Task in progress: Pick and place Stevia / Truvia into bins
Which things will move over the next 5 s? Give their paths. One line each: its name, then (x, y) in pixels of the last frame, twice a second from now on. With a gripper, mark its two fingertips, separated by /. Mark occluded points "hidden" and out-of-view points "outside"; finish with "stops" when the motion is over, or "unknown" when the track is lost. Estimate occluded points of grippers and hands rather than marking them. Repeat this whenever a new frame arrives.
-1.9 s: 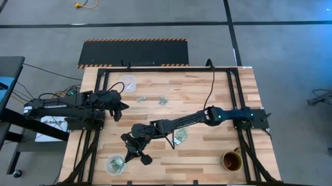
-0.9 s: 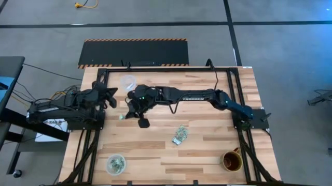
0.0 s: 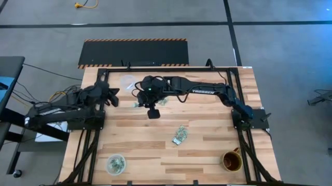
clear plastic cup: (128, 84) (128, 84) (128, 84) (130, 84) (136, 85) (146, 87) (152, 90) stops
green sweetener packet: (136, 105) (146, 104) (156, 103) (164, 100) (165, 92) (164, 91) (164, 95) (163, 96) (163, 90) (160, 90) (157, 92)
robot's left gripper: (120, 89)/(120, 89) (123, 84)/(123, 84) (118, 79)/(118, 79) (120, 82)/(120, 82) (130, 81)/(130, 81) (138, 84)/(138, 84) (144, 86)/(144, 86) (145, 87)/(145, 87) (144, 83)/(144, 83) (134, 84)/(134, 84) (133, 88)/(133, 88)
robot's right gripper: (140, 107)/(140, 107) (150, 105)/(150, 105) (163, 105)/(163, 105) (166, 104)/(166, 104) (167, 94)/(167, 94) (166, 94)/(166, 94) (165, 98)/(165, 98) (165, 98)/(165, 98) (165, 94)/(165, 94) (158, 85)/(158, 85) (153, 90)/(154, 88)

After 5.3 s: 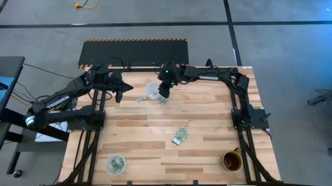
robot's right gripper: (158, 89)/(159, 87) (168, 100)/(168, 98) (165, 99)/(166, 97) (166, 101)/(167, 99) (166, 100)/(167, 98) (165, 100)/(167, 98) (166, 101)/(167, 99) (163, 102)/(164, 101) (164, 102)/(164, 102) (164, 101)/(165, 98) (162, 101)/(163, 97)

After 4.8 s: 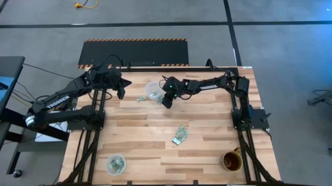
green sweetener packet: (161, 101) (161, 101) (159, 98) (156, 93) (154, 88) (154, 90) (154, 92) stops
robot's right gripper: (162, 99)/(164, 96) (161, 101)/(162, 99) (161, 102)/(161, 102) (160, 97)/(160, 97) (155, 85)/(155, 85) (154, 87)/(154, 87) (154, 88)/(154, 86) (161, 85)/(162, 83) (172, 93)/(173, 91) (164, 100)/(165, 98) (158, 101)/(160, 98)

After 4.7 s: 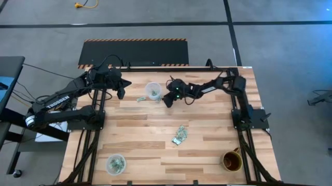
green sweetener packet: (159, 99) (158, 99) (159, 101) (159, 94) (156, 85) (155, 90) (155, 93) stops
robot's right gripper: (161, 100)/(163, 98) (158, 100)/(160, 98) (159, 101)/(159, 101) (159, 96)/(159, 96) (157, 81)/(157, 81) (154, 87)/(155, 86) (155, 87)/(155, 85) (171, 103)/(172, 101) (183, 120)/(184, 117) (185, 131)/(187, 126) (185, 134)/(187, 129)

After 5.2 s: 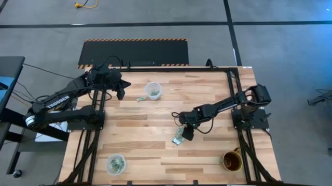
green sweetener packet: (184, 132) (184, 131) (173, 102) (161, 93) (154, 89) (153, 92) stops
robot's right gripper: (185, 133)/(186, 129) (185, 130)/(185, 130) (175, 102)/(175, 102) (157, 84)/(157, 84) (155, 86)/(156, 85) (156, 87)/(157, 84) (168, 99)/(169, 97) (172, 99)/(174, 97) (167, 105)/(169, 105) (166, 109)/(169, 109) (166, 115)/(168, 115)

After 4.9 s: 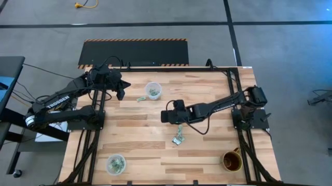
robot's right gripper: (166, 114)/(168, 114) (163, 117)/(165, 117) (160, 118)/(163, 118) (159, 119)/(160, 119) (162, 126)/(165, 125) (176, 130)/(179, 129) (176, 131)/(182, 130) (175, 129)/(181, 129) (176, 124)/(177, 124) (163, 99)/(163, 99) (152, 86)/(152, 86)

